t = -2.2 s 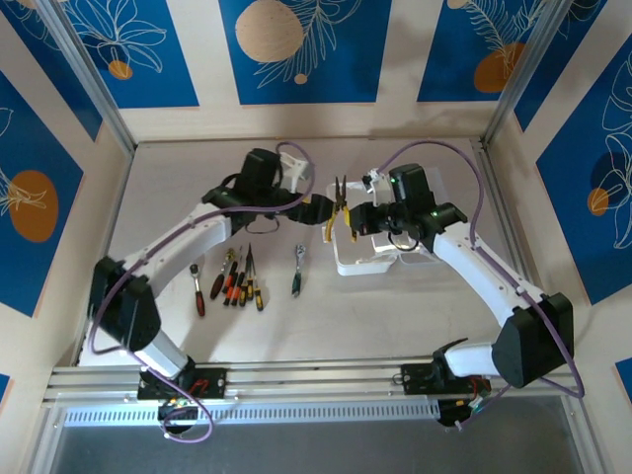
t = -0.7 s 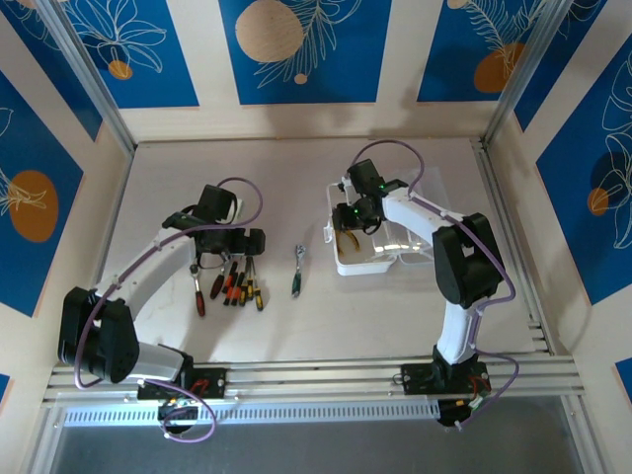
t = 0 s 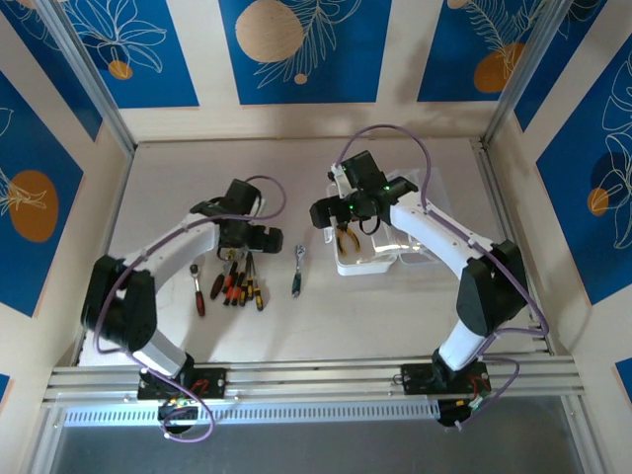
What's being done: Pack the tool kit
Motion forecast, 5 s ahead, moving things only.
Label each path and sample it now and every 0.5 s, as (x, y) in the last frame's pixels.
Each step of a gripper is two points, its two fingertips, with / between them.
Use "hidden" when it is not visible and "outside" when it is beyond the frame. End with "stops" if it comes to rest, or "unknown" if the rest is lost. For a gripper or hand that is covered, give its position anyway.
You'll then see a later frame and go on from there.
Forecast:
green-handled ratchet: (297, 272) (297, 272) (297, 272) (301, 276) (316, 247) (329, 230) (337, 227) (371, 217) (388, 213) (397, 215) (404, 219)
robot's left gripper: (243, 242)/(275, 246) (288, 242)/(309, 246) (299, 248)/(305, 249) (302, 252)/(306, 252) (313, 219)/(316, 218) (323, 201)/(326, 200) (315, 200)/(328, 196) (231, 209)/(262, 205) (222, 240)/(255, 236) stops
robot's right gripper: (319, 217)/(351, 208) (330, 227)/(362, 217) (336, 229)/(368, 220) (343, 229)/(376, 221) (334, 235)/(361, 229) (321, 240)/(337, 237) (329, 235)/(331, 235) (374, 222)/(378, 221) (388, 217)/(392, 216) (393, 220)/(400, 218) (377, 214)/(402, 206)

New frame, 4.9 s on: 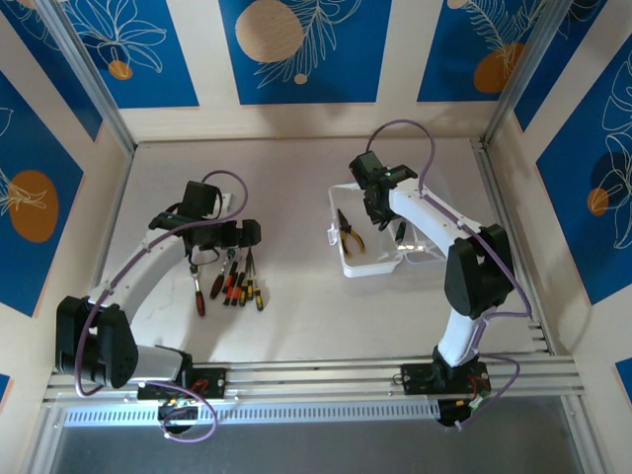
file with black and yellow handle: (256, 281) (256, 281) (258, 282) (263, 285) (269, 288) (286, 272) (311, 244) (336, 216) (351, 210) (373, 207) (408, 202)
robot's left gripper: (223, 240)/(255, 236) (204, 263)/(237, 257) (229, 271)/(251, 271) (251, 292)/(266, 293) (258, 297)/(270, 298) (265, 297)/(268, 297) (282, 271)/(284, 271) (335, 228)/(337, 228) (351, 228)/(352, 228) (302, 219)/(330, 224) (218, 225)/(252, 225)
robot's right gripper: (386, 214)/(403, 208) (331, 216)/(365, 204) (328, 238)/(360, 228) (328, 241)/(360, 231) (327, 241)/(360, 231) (329, 242)/(361, 233) (336, 231)/(368, 225) (348, 211)/(369, 213) (346, 205)/(347, 206) (375, 201)/(375, 201) (421, 190)/(422, 189)

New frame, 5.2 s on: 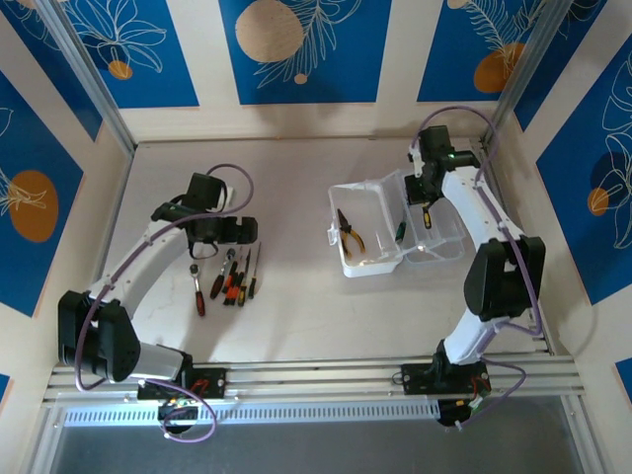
red and black screwdriver: (232, 272) (232, 272) (232, 272) (232, 272) (232, 272) (232, 272) (231, 271) (230, 270) (229, 270) (229, 270) (247, 250)
robot's left gripper: (215, 232)/(250, 233) (215, 236)/(249, 236) (215, 237)/(249, 238) (209, 256)/(243, 256) (223, 271)/(251, 272) (224, 267)/(238, 268) (230, 266)/(238, 267) (226, 263)/(234, 264) (225, 262)/(233, 262) (230, 262)/(231, 262) (236, 231)/(237, 231)
robot's right gripper: (421, 195)/(422, 195) (419, 198)/(420, 197) (415, 197)/(426, 193) (373, 211)/(407, 200) (362, 219)/(395, 210) (359, 221)/(391, 212) (357, 223)/(390, 214) stops

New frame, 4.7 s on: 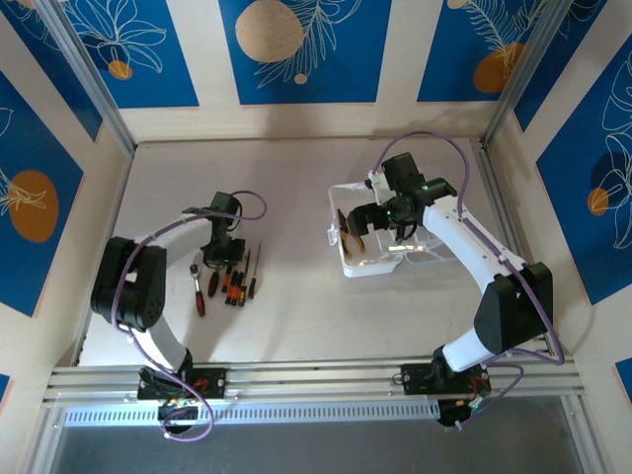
red and black screwdriver: (229, 270) (258, 237) (288, 205) (304, 194) (335, 196) (430, 196) (435, 201) (440, 205) (443, 207) hidden hidden
robot's left gripper: (230, 262)/(231, 262) (252, 213)/(252, 213) (291, 187)/(291, 187) (304, 188)/(305, 188) (267, 197)/(294, 196) (208, 237)/(243, 238) (209, 241)/(244, 242) (209, 241)/(243, 242) (203, 248)/(238, 249) (209, 256)/(232, 255) (221, 249)/(230, 248)
robot's right gripper: (356, 227)/(388, 219) (349, 226)/(380, 218) (303, 225)/(321, 213) (299, 213)/(302, 211) (331, 208)/(332, 208) (438, 209)/(439, 209) (451, 212)/(453, 212) (447, 214)/(456, 211) (418, 204)/(456, 195) (375, 219)/(410, 206) (371, 220)/(406, 208)

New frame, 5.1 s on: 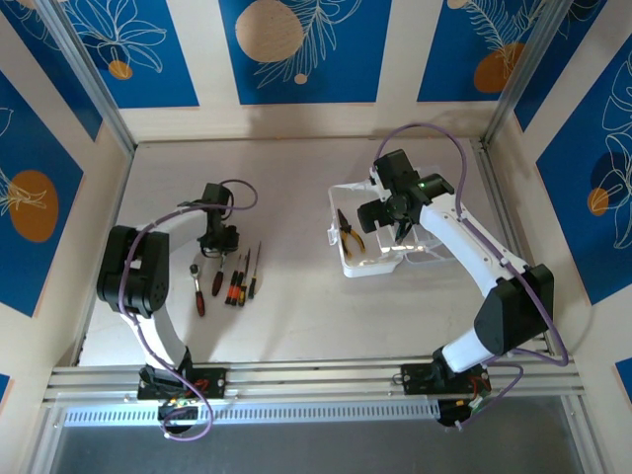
red-handled ratchet: (220, 272) (225, 260) (229, 249) (258, 230) (291, 225) (305, 221) (338, 216) (377, 217) (388, 217) (395, 216) (398, 218)
robot's left gripper: (222, 248)/(230, 248) (223, 248)/(229, 248) (219, 226)/(225, 225) (264, 199)/(268, 198) (303, 193)/(307, 192) (305, 188)/(309, 187) (262, 189)/(291, 186) (222, 227)/(255, 224) stops
robot's right gripper: (371, 221)/(406, 208) (371, 221)/(406, 208) (363, 222)/(398, 210) (313, 226)/(341, 214) (288, 229)/(310, 217) (297, 224)/(297, 224) (322, 222)/(324, 222) (379, 221)/(381, 221) (389, 220)/(392, 219) (396, 215)/(398, 215) (399, 216)/(401, 216)

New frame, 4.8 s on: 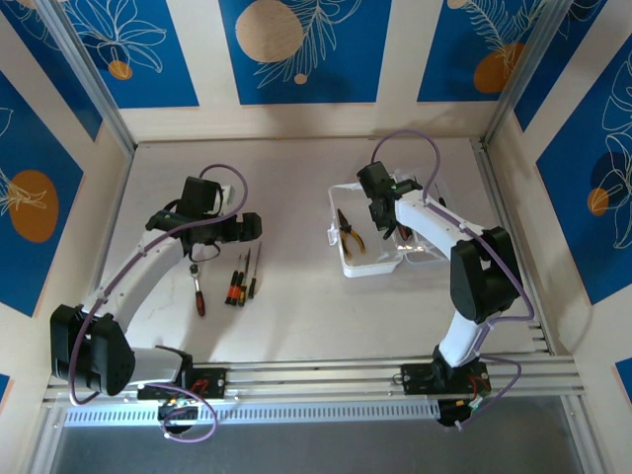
thin file with black and yellow handle: (255, 273) (255, 273) (255, 273) (255, 273) (255, 272) (256, 272) (276, 250) (310, 223) (328, 212) (328, 214) (394, 191)
robot's left gripper: (223, 231)/(256, 228) (223, 231)/(256, 228) (218, 244)/(252, 240) (228, 266)/(249, 263) (245, 273)/(258, 273) (254, 278)/(257, 278) (272, 263)/(273, 263) (319, 220)/(320, 220) (327, 223)/(328, 223) (323, 222)/(331, 223) (255, 212)/(288, 211)
robot's right gripper: (399, 215)/(401, 214) (395, 219)/(403, 216) (364, 217)/(398, 206) (328, 221)/(361, 208) (327, 226)/(359, 214) (330, 226)/(362, 215) (333, 225)/(365, 217) (329, 204)/(350, 203) (327, 196)/(335, 197) (329, 197)/(329, 197) (397, 174)/(397, 174)

